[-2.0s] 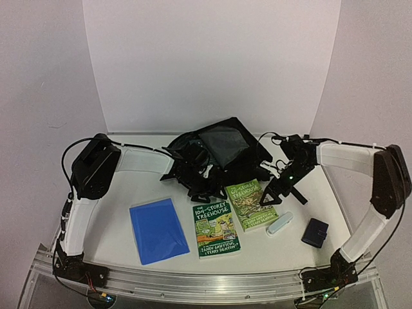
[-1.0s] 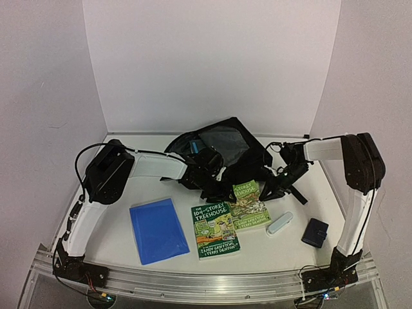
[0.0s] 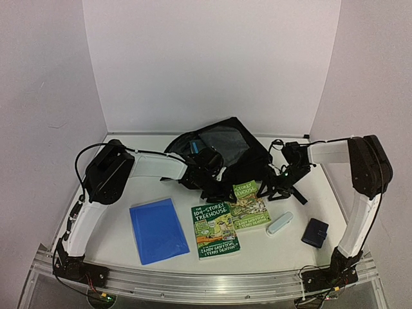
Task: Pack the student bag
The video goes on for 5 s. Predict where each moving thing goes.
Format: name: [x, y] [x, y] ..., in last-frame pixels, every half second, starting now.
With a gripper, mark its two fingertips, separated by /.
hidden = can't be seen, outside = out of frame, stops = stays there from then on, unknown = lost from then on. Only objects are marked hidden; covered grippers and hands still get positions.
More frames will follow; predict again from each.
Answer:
light green 65-Storey Treehouse book: [248, 205] [248, 205] [248, 202] [248, 200] [250, 166] [239, 152] [206, 140] [179, 129] [172, 126] [180, 134] [191, 145]
robot's left gripper: [225, 204]/[236, 202] [225, 204]/[234, 202] [225, 204]/[234, 202] [221, 201]/[237, 199] [220, 171]/[238, 164] [233, 162]/[238, 158] [197, 149]/[199, 145] [171, 136]/[174, 132] [167, 135]/[170, 131] [175, 140]/[177, 137] [186, 154]/[188, 150]
robot's right gripper: [258, 196]/[268, 199] [255, 199]/[259, 202] [252, 197]/[258, 201] [257, 190]/[258, 192] [262, 152]/[263, 153] [255, 140]/[256, 142] [242, 114]/[254, 120] [208, 144]/[221, 140] [214, 153]/[222, 148] [219, 143]/[219, 143] [218, 139]/[218, 139]

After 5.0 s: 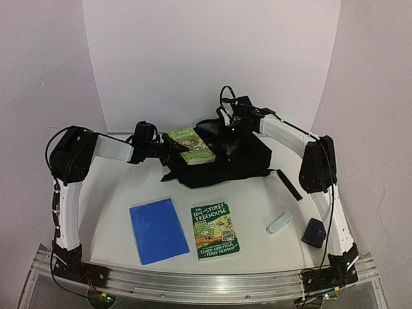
light green 65-Storey Treehouse book: [191, 146] [201, 146] [204, 146] [204, 148] [206, 149] hidden [218, 147] hidden hidden hidden hidden
black backpack: [217, 153] [214, 154] [212, 156] [209, 158] [209, 158] [209, 158] [212, 157] [216, 156] stops
robot's left gripper: [187, 154]/[188, 149] [197, 154]/[199, 150] [204, 151]/[206, 147] [197, 160]/[205, 148] [197, 156]/[201, 151] [211, 154]/[212, 151] [201, 155]/[209, 144] [180, 173]/[194, 163] [187, 217]/[201, 212] [192, 226]/[203, 222] [200, 225]/[209, 223]
robot's right gripper: [217, 139]/[217, 139] [215, 140]/[215, 140] [213, 142]/[213, 142] [211, 141]/[212, 141] [211, 142]/[211, 142] [212, 141]/[212, 141] [219, 139]/[219, 139] [223, 143]/[238, 144] [237, 183]/[249, 184] [227, 220]/[237, 221] [226, 216]/[232, 218]

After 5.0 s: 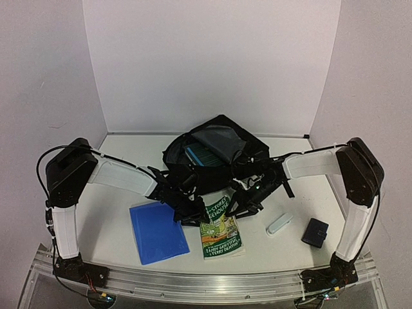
dark green 104-Storey Treehouse book: [220, 229] [224, 213] [221, 182] [208, 160] [187, 151] [186, 155] [188, 155] [194, 156] [200, 151] stops
robot's left gripper: [200, 225]/[209, 223] [200, 224]/[214, 220] [204, 188]/[218, 181] [199, 158]/[202, 154] [183, 156]/[185, 152] [182, 162]/[184, 157] [183, 156]/[185, 152] [187, 166]/[189, 162] [196, 156]/[198, 152] [193, 161]/[200, 150] [168, 169]/[185, 152]
robot's right gripper: [226, 215]/[232, 218] [230, 212]/[231, 213] [231, 164]/[232, 165] [221, 138]/[229, 142] [219, 130]/[232, 128] [210, 153]/[224, 145] [218, 150]/[218, 150] [216, 141]/[216, 141] [212, 143]/[212, 143] [211, 144]/[211, 144] [214, 145]/[218, 143]

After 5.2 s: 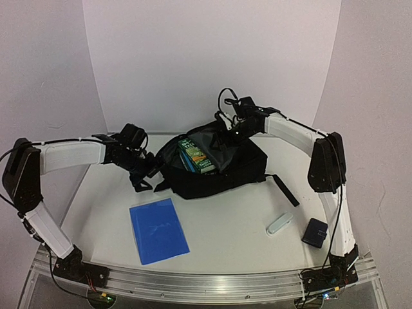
blue folder: [158, 230] [158, 230] [161, 230] [163, 229] [164, 224] [171, 211] [194, 187] [206, 192] [210, 187] [204, 168] [169, 143]
robot's left gripper: [152, 188]/[171, 171] [127, 220]/[147, 202] [129, 229]/[144, 213] [138, 224]/[147, 214] [139, 224]/[147, 216] [142, 210]/[155, 199] [154, 167]/[171, 160] [173, 162]/[183, 160] [187, 175]/[191, 175] [182, 155]/[183, 154] [142, 122]/[144, 119]
robot's right gripper: [210, 148]/[226, 143] [193, 180]/[207, 175] [178, 213]/[190, 207] [171, 216]/[179, 213] [171, 204]/[172, 204] [175, 196]/[175, 196] [200, 171]/[200, 171] [214, 180]/[214, 180] [217, 174]/[217, 173] [217, 139]/[223, 134] [219, 116]/[233, 113]

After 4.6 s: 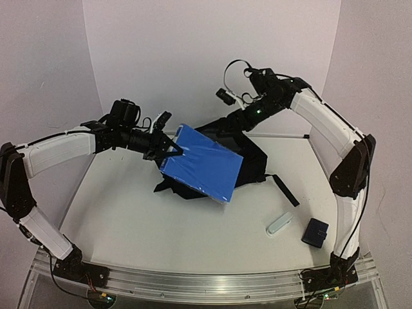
dark green 104-Storey Treehouse book: hidden hidden [202, 154] [202, 153] [200, 152] [194, 158] [195, 163] [198, 166] [200, 169] stops
blue folder: [202, 164] [164, 139] [140, 129] [144, 139] [164, 150] [188, 152] [201, 156] [207, 161] [211, 164] hidden hidden
black backpack: [211, 159] [211, 159] [211, 159] [211, 159] [207, 161] [201, 164] [201, 167] [205, 169] [208, 171] stops
robot's left gripper: [180, 153]/[182, 152] [140, 121]/[141, 118] [121, 133]/[123, 130] [124, 140]/[125, 138] [143, 147]/[144, 144] [175, 153]/[176, 150] [191, 158]/[198, 148] [157, 148]/[174, 133] [155, 170]/[173, 158] [157, 171]/[169, 163] [152, 170]/[158, 166]
robot's right gripper: [218, 135]/[225, 130] [217, 119]/[231, 115] [201, 160]/[214, 152] [211, 154]/[211, 153] [208, 140]/[208, 140] [202, 143]/[202, 143] [205, 143]/[205, 143] [215, 149]/[218, 147] [223, 136]/[236, 131] [225, 156]/[226, 156] [189, 165]/[193, 162]

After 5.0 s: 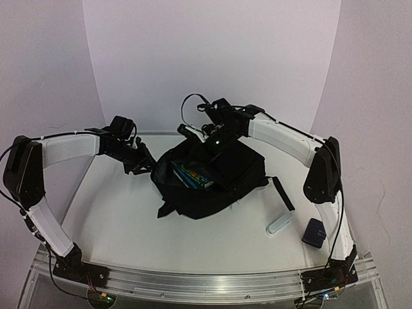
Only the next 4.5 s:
black backpack: [209, 172] [209, 172] [209, 172] [191, 170] [191, 170] [191, 170] [191, 170] [189, 169] [190, 166] [188, 165]
robot's left gripper: [151, 170]/[157, 165] [150, 152]/[164, 144] [170, 189]/[180, 187] [154, 164]/[165, 160] [189, 195]/[202, 194] [190, 202]/[203, 202] [192, 203]/[192, 203] [184, 197]/[184, 197] [169, 189]/[169, 189] [171, 186]/[171, 186]
robot's right gripper: [187, 167]/[192, 163] [234, 146]/[244, 141] [237, 179]/[245, 174] [209, 178]/[217, 175] [221, 166]/[228, 162] [221, 166]/[228, 162] [222, 182]/[230, 172] [217, 184]/[219, 176] [221, 172]/[221, 171] [232, 164]/[237, 149]

